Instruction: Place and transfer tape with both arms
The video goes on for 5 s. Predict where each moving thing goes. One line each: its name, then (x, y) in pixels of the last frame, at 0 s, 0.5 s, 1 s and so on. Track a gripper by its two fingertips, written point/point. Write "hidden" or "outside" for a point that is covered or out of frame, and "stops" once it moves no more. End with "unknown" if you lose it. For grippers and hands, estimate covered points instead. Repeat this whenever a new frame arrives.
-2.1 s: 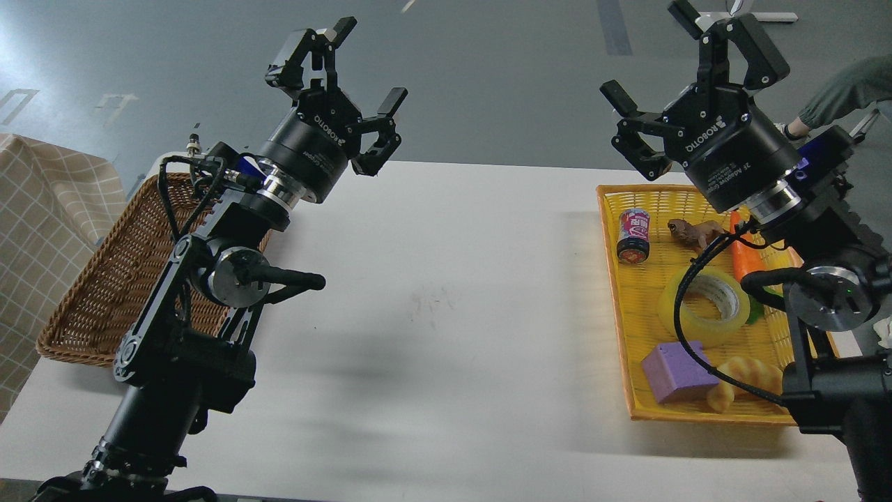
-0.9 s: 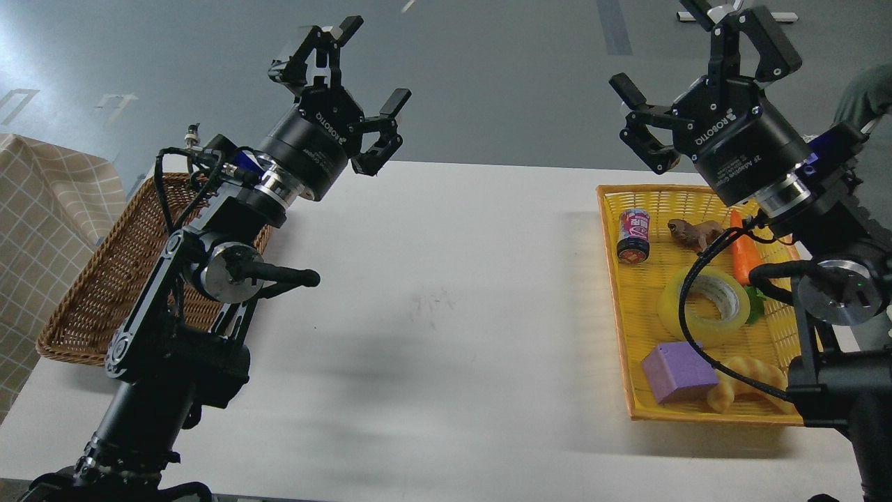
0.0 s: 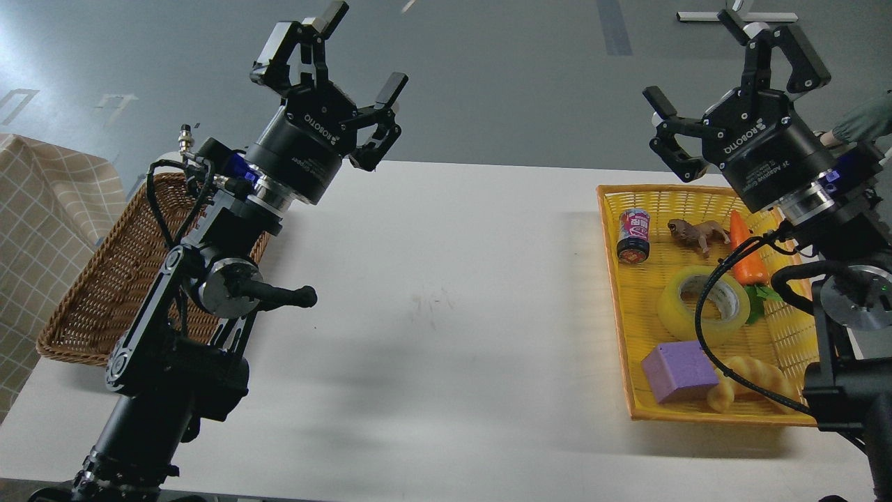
robot's left gripper: (341, 5)/(397, 71) outside/(395, 65) outside/(395, 66) (336, 0)/(393, 67) (337, 4)/(394, 70) (336, 3)/(393, 70) (336, 3)/(393, 69) (336, 4)/(394, 71) (330, 8)/(386, 74) (325, 10)/(382, 75) (323, 10)/(380, 76)
robot's right gripper: (723, 14)/(652, 85) (716, 19)/(651, 90) (718, 26)/(651, 96) (717, 26)/(652, 96) (717, 25)/(652, 95) (715, 26)/(651, 96) (711, 26)/(647, 96) (719, 24)/(662, 94) (685, 81)/(708, 121) (699, 176)/(752, 179) (716, 232)/(768, 239)

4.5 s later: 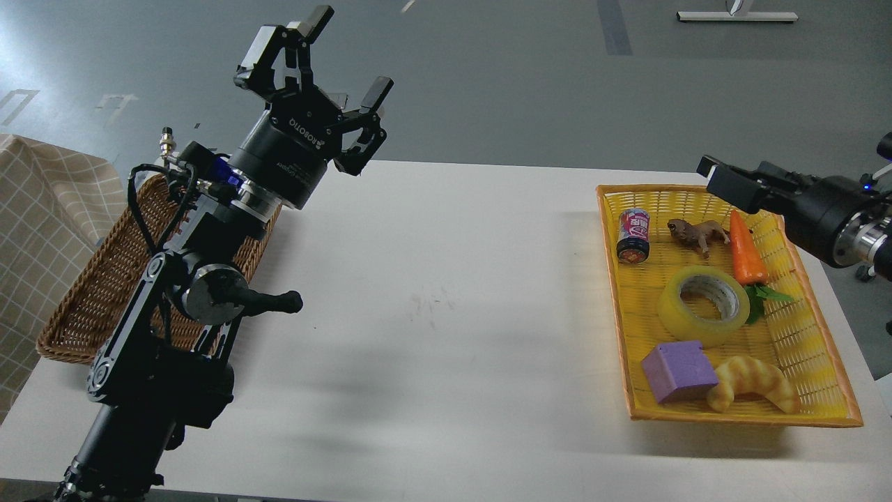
yellow tape roll: (705, 305) (705, 305) (705, 305) (705, 305) (705, 305) (705, 305) (701, 305) (696, 304) (689, 300) (684, 247) (641, 209)
robot's left gripper: (325, 10)/(382, 75) (323, 11)/(380, 76) (324, 12)/(380, 77) (324, 13)/(380, 78) (321, 14)/(377, 78) (316, 11)/(371, 76) (305, 3)/(361, 69) stops
robot's right gripper: (699, 185)/(753, 187) (718, 235)/(770, 242) (710, 264)/(760, 269) (704, 281)/(751, 284) (711, 288)/(755, 293) (715, 288)/(751, 293) (695, 296)/(726, 298) (708, 295)/(718, 296) (712, 293)/(712, 293) (724, 257)/(724, 257) (646, 185)/(646, 185)

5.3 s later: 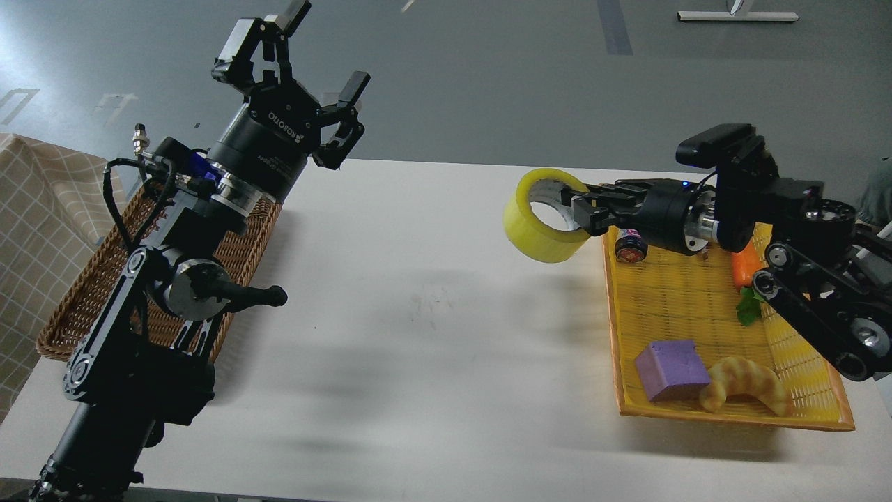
yellow tape roll: (549, 215) (512, 267) (480, 287) (484, 298) (490, 300) stops
robot's left gripper: (301, 4)/(358, 70) (304, 15)/(361, 78) (303, 20)/(361, 83) (294, 17)/(353, 80) (288, 18)/(347, 80) (289, 26)/(346, 88) (301, 35)/(353, 98) (305, 43)/(359, 105) (300, 43)/(353, 104) (282, 21)/(342, 85) (310, 15)/(338, 75)
robot's right gripper: (560, 200)/(560, 200) (516, 256)/(516, 256) (496, 267)/(497, 267) (482, 277)/(512, 262) (479, 270)/(525, 258) (500, 186)/(549, 181) (587, 128)/(623, 150) (671, 30)/(661, 89) outside/(698, 45) outside/(677, 47) outside/(672, 60)

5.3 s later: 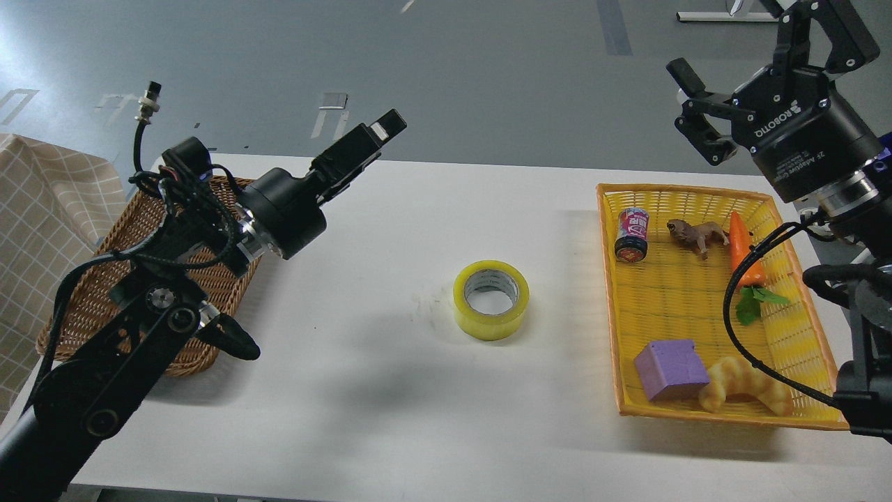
yellow tape roll: (491, 300) (491, 300) (491, 300) (491, 300) (491, 300) (491, 300) (492, 301) (501, 308) (503, 305) (506, 301) (496, 268)
robot's left gripper: (398, 119)/(376, 146) (491, 212)/(443, 193) (523, 248)/(476, 229) (522, 257)/(476, 235) (512, 270)/(467, 245) (506, 280)/(463, 254) (503, 283)/(470, 262) (500, 289)/(484, 279) (490, 286)/(480, 279) (486, 279)/(484, 278) (498, 244)/(496, 242)
robot's right gripper: outside/(678, 55) outside/(685, 49) outside/(694, 58) outside/(695, 57) outside/(698, 57) outside/(705, 66) outside/(722, 71) stops

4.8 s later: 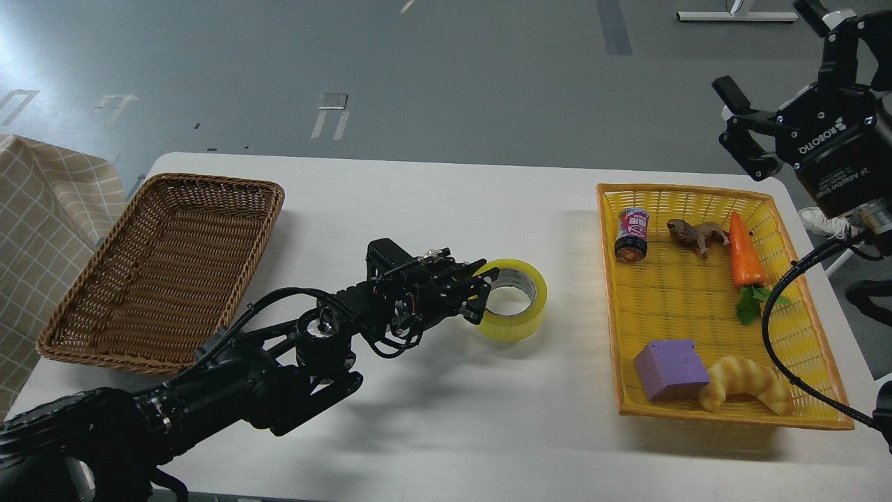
yellow tape roll: (507, 300) (483, 227) (376, 174) (270, 153) (196, 182) (178, 212) (179, 229) (180, 247) stops
robot's left gripper: (493, 270)/(491, 269) (470, 191)/(468, 189) (347, 135)/(344, 133) (236, 116)/(232, 114) (164, 159)/(159, 158) (130, 201)/(124, 200) (151, 211)/(129, 208) (161, 216)/(109, 212) (184, 110)/(145, 124) outside outside
robot's right gripper: outside/(724, 73) outside/(720, 73) outside/(718, 73) outside/(700, 54) outside/(686, 50) outside/(683, 60) outside/(684, 62) outside/(683, 64) outside/(683, 57) outside/(685, 44) outside

